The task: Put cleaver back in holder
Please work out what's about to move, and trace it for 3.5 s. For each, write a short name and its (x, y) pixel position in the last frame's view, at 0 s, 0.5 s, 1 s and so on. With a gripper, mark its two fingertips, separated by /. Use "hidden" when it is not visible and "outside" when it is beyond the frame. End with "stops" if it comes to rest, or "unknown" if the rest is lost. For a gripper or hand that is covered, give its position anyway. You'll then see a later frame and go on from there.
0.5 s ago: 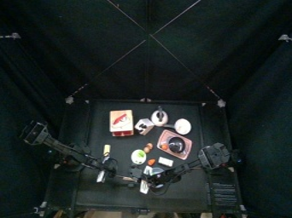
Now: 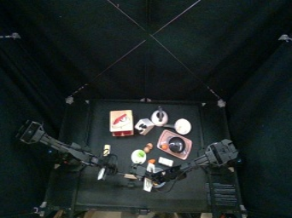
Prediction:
toy cleaver: (128, 176) (128, 155) (128, 133) (129, 125) (130, 126) (133, 124) (136, 124) (138, 124)
robot's left gripper: (121, 167)/(120, 171) (120, 145)/(120, 148) (117, 128)/(119, 131) (120, 126)/(122, 129) (122, 126)/(124, 129) (128, 123)/(130, 126) (126, 124)/(128, 127) (131, 123)/(132, 126)
robot's right gripper: (137, 176)/(138, 171) (148, 146)/(150, 142) (154, 128)/(154, 127) (151, 124)/(151, 123) (151, 124)/(151, 124) (148, 123)/(149, 123) stops

